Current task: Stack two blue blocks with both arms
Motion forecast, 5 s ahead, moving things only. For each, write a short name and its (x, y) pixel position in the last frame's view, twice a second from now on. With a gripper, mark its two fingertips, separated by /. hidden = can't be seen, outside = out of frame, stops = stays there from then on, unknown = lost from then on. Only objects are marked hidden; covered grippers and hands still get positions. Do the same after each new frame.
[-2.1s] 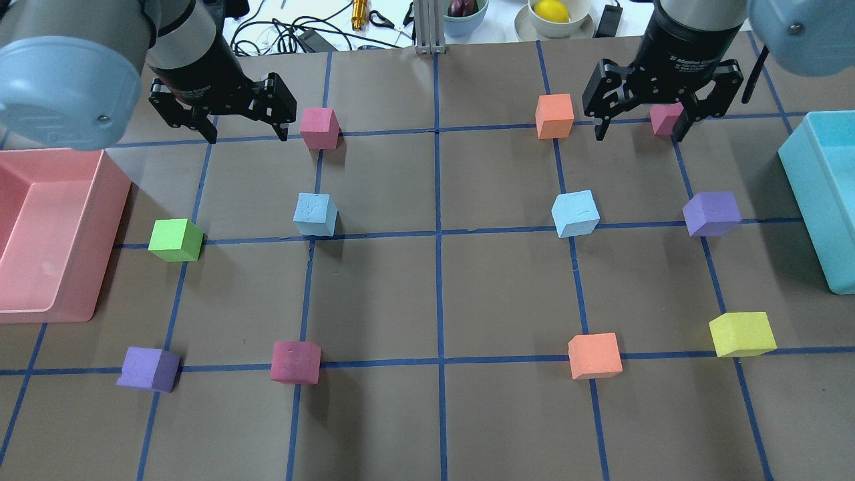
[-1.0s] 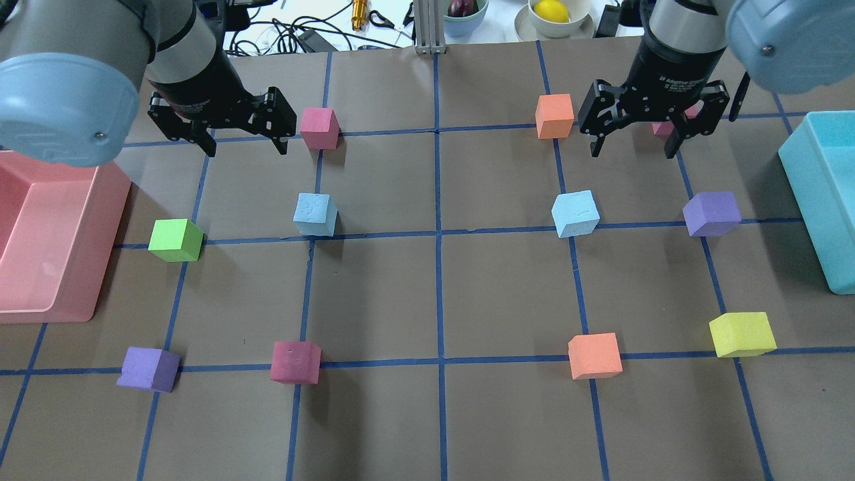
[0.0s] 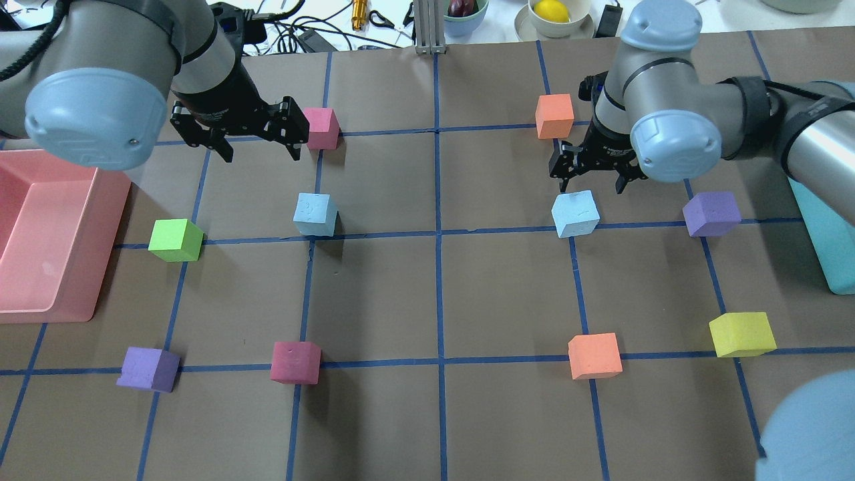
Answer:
light blue block: (315, 214) (315, 214) (315, 214) (315, 213) (314, 212) (312, 208) (308, 204) (309, 201) (318, 214) (330, 236) (392, 262)
light blue block: (576, 214) (576, 214) (575, 214) (539, 236) (502, 257) (467, 287) (443, 313) stops
robot's left gripper: (235, 157)/(296, 154) (262, 158)/(315, 157) (281, 183)/(328, 182) (291, 209)/(336, 209) (301, 214)/(331, 214) (299, 206)/(326, 206) (295, 202)/(322, 201) (298, 199)/(326, 199) (290, 200)/(320, 200) (315, 233)/(347, 231) (376, 259)/(408, 256)
robot's right gripper: (565, 186)/(617, 188) (558, 198)/(607, 200) (557, 212)/(601, 214) (563, 216)/(593, 217) (512, 231)/(544, 237) (452, 290)/(483, 296) (427, 314)/(459, 317) (427, 316)/(461, 319) (422, 297)/(472, 303) (475, 227)/(530, 237) (559, 179)/(619, 186)

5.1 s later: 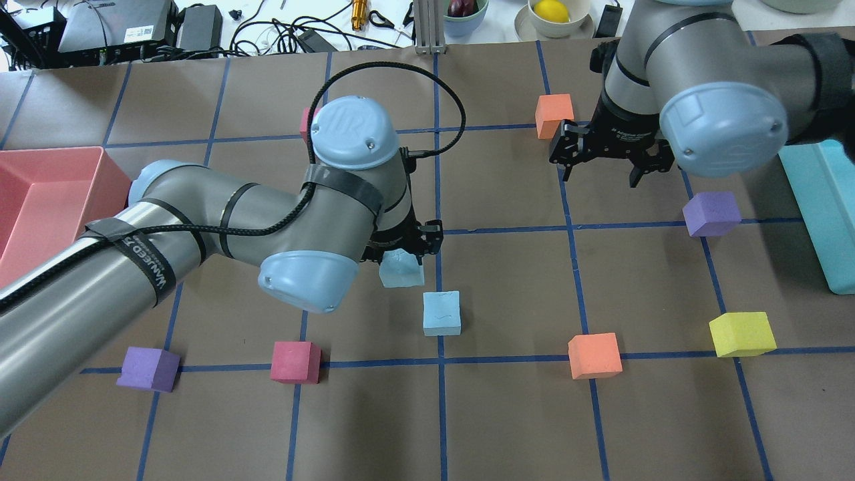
light blue block: (402, 266) (425, 285) (438, 298) (439, 301) stops
robot's left gripper: (385, 264)/(417, 260) (413, 285)/(445, 282) (420, 295)/(453, 293) (424, 301)/(456, 299) (424, 304)/(456, 302) (413, 301)/(467, 297) (395, 271)/(451, 267) (303, 205)/(363, 204) (194, 141)/(263, 137) (170, 111)/(240, 109) (169, 117)/(239, 112)
robot's right gripper: (568, 175)/(630, 181) (591, 161)/(657, 167) (601, 171)/(671, 177) (604, 178)/(676, 176) (597, 186)/(667, 182) (593, 186)/(662, 181) (604, 183)/(675, 177) stops

